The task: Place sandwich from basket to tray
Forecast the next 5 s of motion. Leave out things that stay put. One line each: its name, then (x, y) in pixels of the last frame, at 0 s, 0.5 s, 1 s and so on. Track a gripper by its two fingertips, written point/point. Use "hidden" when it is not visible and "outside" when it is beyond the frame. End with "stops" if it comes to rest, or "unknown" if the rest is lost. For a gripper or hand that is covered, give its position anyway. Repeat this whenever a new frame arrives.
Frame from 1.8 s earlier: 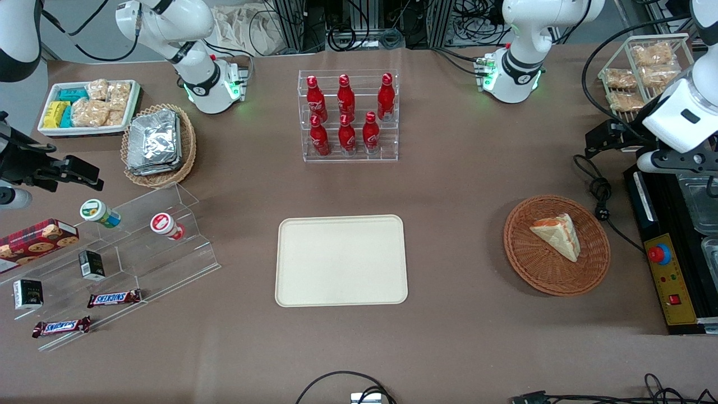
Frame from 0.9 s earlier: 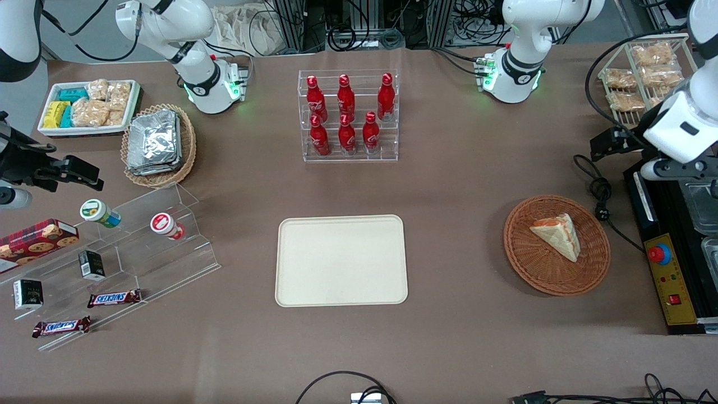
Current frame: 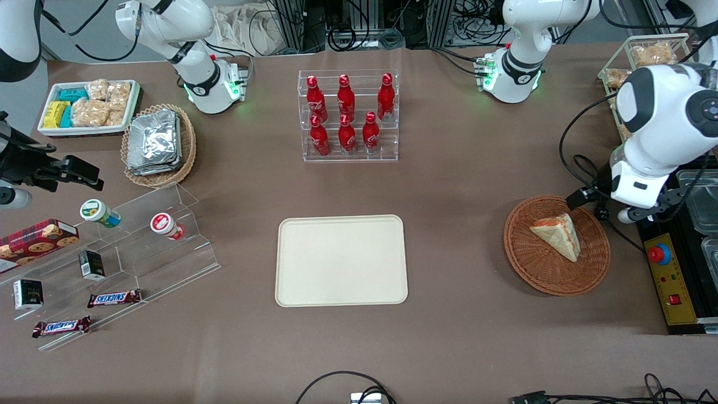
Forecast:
triangular sandwich: (559, 235) (559, 235) (559, 235) (559, 235) (559, 235) (559, 235) (563, 235) (570, 234) (566, 233) (545, 235) (522, 237)
gripper: (571, 206)/(602, 192) (577, 218)/(602, 200) (571, 229)/(591, 207) (562, 232)/(579, 211) (554, 234)/(570, 213) (553, 235)/(562, 221) (556, 236)/(561, 228) (567, 228)/(572, 224) (564, 227)/(571, 224) (546, 226)/(554, 223) (518, 226)/(525, 224)

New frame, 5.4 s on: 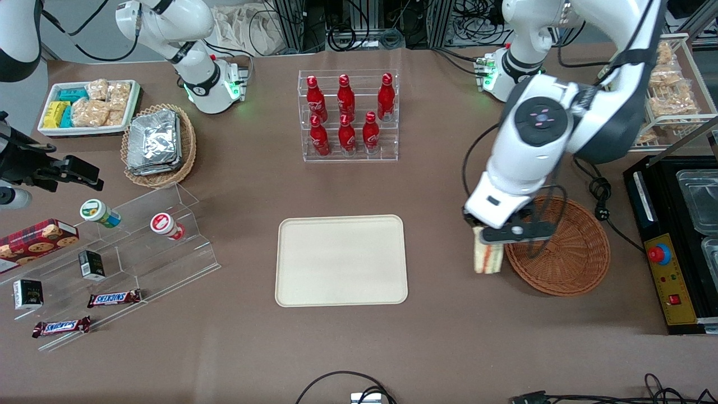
triangular sandwich: (488, 245) (441, 250) (405, 255) (393, 257) (382, 259) stops
gripper: (485, 228)/(492, 228) (441, 233)/(448, 233) (405, 242)/(411, 242) (386, 248)/(392, 248) (381, 251)/(387, 251) (375, 246)/(380, 246) (370, 249)/(383, 248) (360, 251)/(390, 247) (370, 256)/(403, 248) (418, 267)/(453, 253) (473, 258)/(512, 243)

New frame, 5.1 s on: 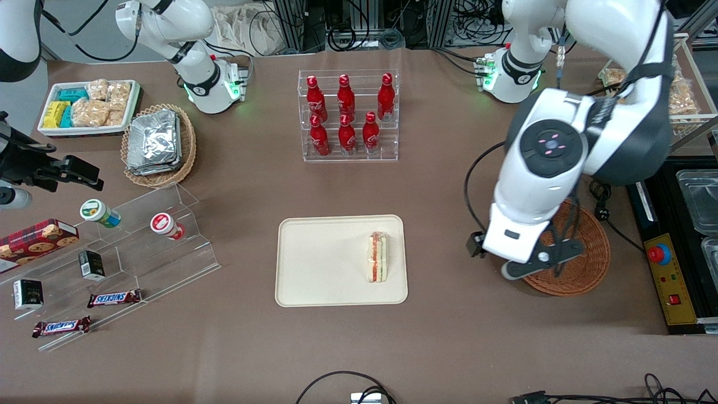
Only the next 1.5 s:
gripper: (484, 253)/(524, 238) (525, 232)/(569, 222) (565, 186)/(613, 183) (584, 154)/(631, 151)

